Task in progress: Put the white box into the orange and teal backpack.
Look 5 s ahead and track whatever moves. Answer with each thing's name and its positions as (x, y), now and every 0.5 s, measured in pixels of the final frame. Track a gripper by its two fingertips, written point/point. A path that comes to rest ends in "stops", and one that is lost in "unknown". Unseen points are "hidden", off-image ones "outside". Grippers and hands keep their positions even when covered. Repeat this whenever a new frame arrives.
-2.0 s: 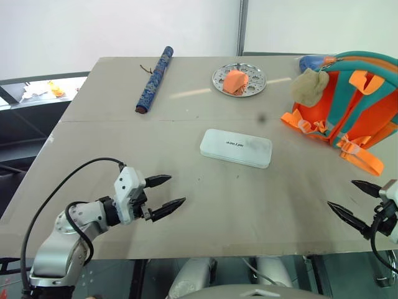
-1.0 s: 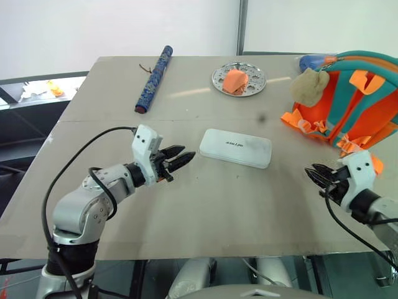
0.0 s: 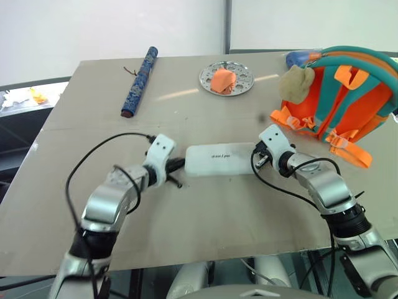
white box: (221, 159) (210, 175) (210, 176) (212, 183) (215, 189) (214, 161) (219, 148) (193, 116) (208, 126) (205, 131) (207, 130)
orange and teal backpack: (339, 95) (336, 95) (340, 97) (345, 100) (347, 102) (346, 101) (340, 95) (322, 97) (305, 134) (305, 137) (301, 132)
beige plush zipper charm: (296, 84) (293, 84) (297, 85) (304, 87) (307, 89) (305, 88) (297, 77) (264, 79) (242, 146) (291, 166) (295, 162)
left gripper: (189, 161)/(191, 162) (170, 175)/(173, 176) (182, 178)/(187, 177) (192, 179)/(197, 177) (200, 183)/(205, 180) (200, 158)/(204, 155) (205, 146)/(209, 143) (180, 117)/(182, 113) (194, 123)/(199, 124) (186, 125)/(191, 126) (187, 125)/(193, 126)
right gripper: (251, 148)/(249, 151) (244, 156)/(242, 159) (244, 156)/(242, 159) (252, 152)/(248, 156) (263, 145)/(256, 151) (353, 135)/(318, 146) (328, 80)/(312, 86) (287, 81)/(281, 78) (302, 131)/(298, 135) (310, 131)/(307, 135) (308, 126)/(305, 129)

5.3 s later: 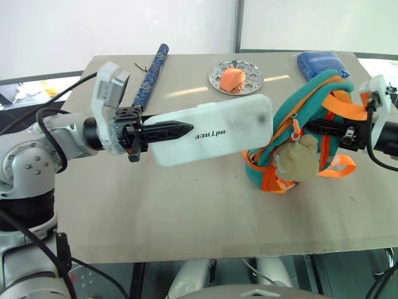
white box: (208, 130) (204, 128) (207, 137) (211, 133) (216, 123) (218, 115) (227, 133) (261, 141) hidden hidden hidden
orange and teal backpack: (298, 130) (295, 127) (296, 125) (303, 129) (309, 135) (312, 138) (315, 140) (315, 144) (310, 143) (298, 135) (285, 127)
beige plush zipper charm: (297, 159) (291, 151) (291, 144) (273, 140) (263, 135) (259, 131) (260, 146) (251, 166) (254, 152) (253, 154) (252, 155)
left gripper: (188, 125)/(194, 126) (185, 125)/(191, 127) (188, 130)/(194, 136) (195, 126)/(200, 131) (202, 118)/(207, 122) (204, 111)/(209, 114) (213, 124)/(218, 132) (248, 133)/(253, 146) (291, 130)/(295, 140) (259, 130)/(264, 143) (226, 130)/(234, 145)
right gripper: (307, 123)/(303, 126) (301, 117)/(297, 120) (299, 115)/(295, 118) (296, 133)/(291, 136) (297, 144)/(291, 147) (299, 147)/(294, 150) (300, 149)/(295, 152) (295, 155)/(290, 158) (282, 147)/(277, 149) (284, 135)/(280, 137) (286, 122)/(282, 125)

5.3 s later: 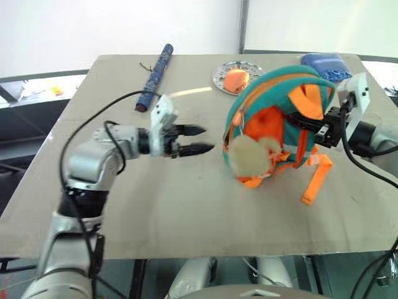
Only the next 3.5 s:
orange and teal backpack: (278, 122) (272, 121) (267, 120) (265, 116) (283, 114) (306, 113) (310, 123) (305, 119)
beige plush zipper charm: (252, 156) (246, 149) (228, 153) (206, 161) (218, 158) (232, 148) (231, 152) (236, 156)
left gripper: (206, 130)/(215, 146) (221, 138)/(227, 147) (226, 157)/(231, 168) (201, 168)/(205, 171) (213, 163)/(216, 165) (224, 152)/(230, 157) (209, 147)/(223, 163) (167, 169)/(183, 186)
right gripper: (287, 115)/(284, 117) (278, 116)/(274, 118) (271, 115)/(268, 118) (289, 100)/(285, 103) (315, 96)/(312, 98) (337, 102)/(329, 106) (348, 145)/(320, 161) (378, 173)/(350, 197)

